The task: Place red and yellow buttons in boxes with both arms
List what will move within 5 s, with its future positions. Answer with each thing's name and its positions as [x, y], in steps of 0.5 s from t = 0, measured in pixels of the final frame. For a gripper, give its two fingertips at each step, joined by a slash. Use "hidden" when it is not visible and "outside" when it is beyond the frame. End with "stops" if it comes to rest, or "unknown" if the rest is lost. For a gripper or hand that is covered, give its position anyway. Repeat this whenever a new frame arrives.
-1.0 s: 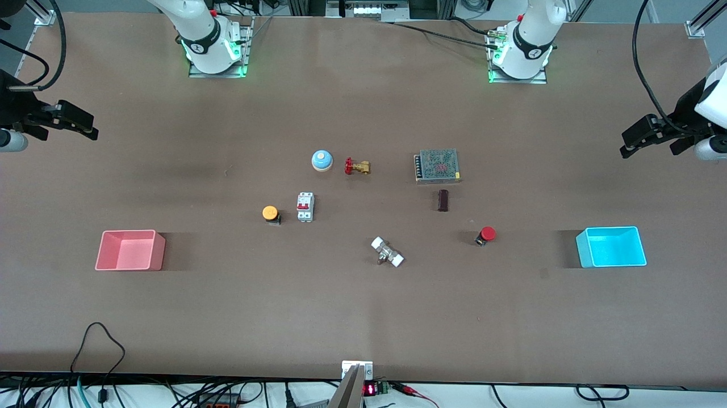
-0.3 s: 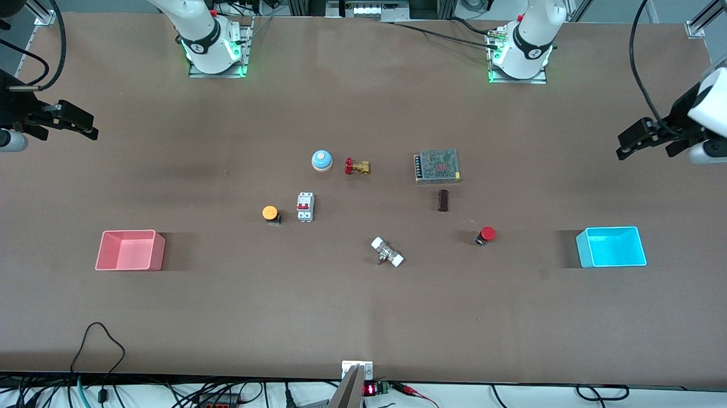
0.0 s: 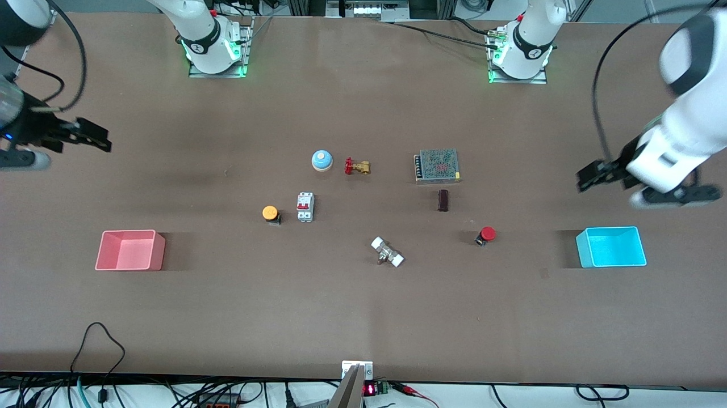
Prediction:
yellow push button: [271, 214] [271, 214] [271, 214] [271, 214] hidden hidden hidden hidden hidden hidden [151, 241]
red push button: [485, 236] [485, 236] [485, 236] [485, 236] [485, 236] [488, 237] [515, 250] [559, 255] [595, 252] [607, 247] [612, 245]
robot's left gripper: [582, 187]/[623, 185] [533, 221]/[569, 217] [488, 238]/[519, 232] [473, 236]/[503, 231] [475, 235]/[494, 231] [480, 237]/[493, 234] [510, 250]/[523, 246] [552, 251]/[566, 249] [602, 248]/[617, 248] [618, 241]/[633, 243] [604, 243]/[617, 245]
robot's right gripper: [63, 149]/[108, 148] [145, 195]/[184, 190] [214, 211]/[248, 206] [237, 214]/[269, 211] [249, 215]/[280, 214] [251, 215]/[282, 214] [253, 217]/[283, 216] [260, 218]/[278, 217] [260, 222]/[274, 222] [198, 240]/[214, 241] [120, 243]/[135, 243]

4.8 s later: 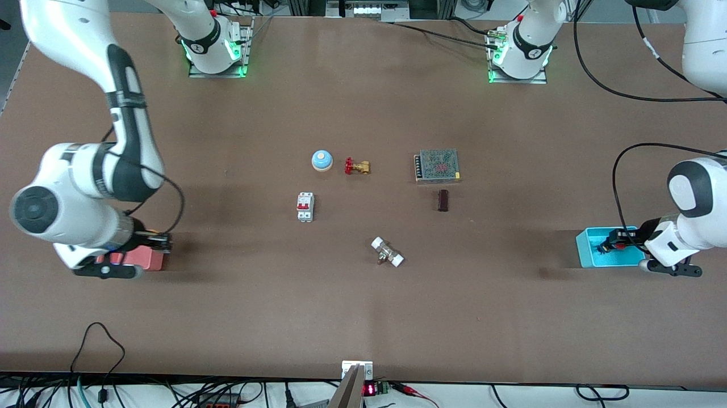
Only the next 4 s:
yellow push button: [156, 239] [145, 244] [135, 248] stops
robot's left gripper: [608, 242]/[622, 244] [603, 244]/[617, 246] [604, 254]/[635, 258] [585, 254]/[619, 256] [594, 224]/[632, 226] [608, 187]/[648, 189] [613, 173]/[655, 175] [614, 173]/[657, 175] [612, 167]/[655, 170]
robot's right gripper: [150, 243]/[166, 244] [115, 245]/[131, 245] [126, 248]/[140, 248] [127, 250]/[141, 250] [121, 253]/[144, 252] [90, 249]/[127, 248] [63, 210]/[105, 207] [44, 163]/[89, 161] [44, 158]/[88, 158]

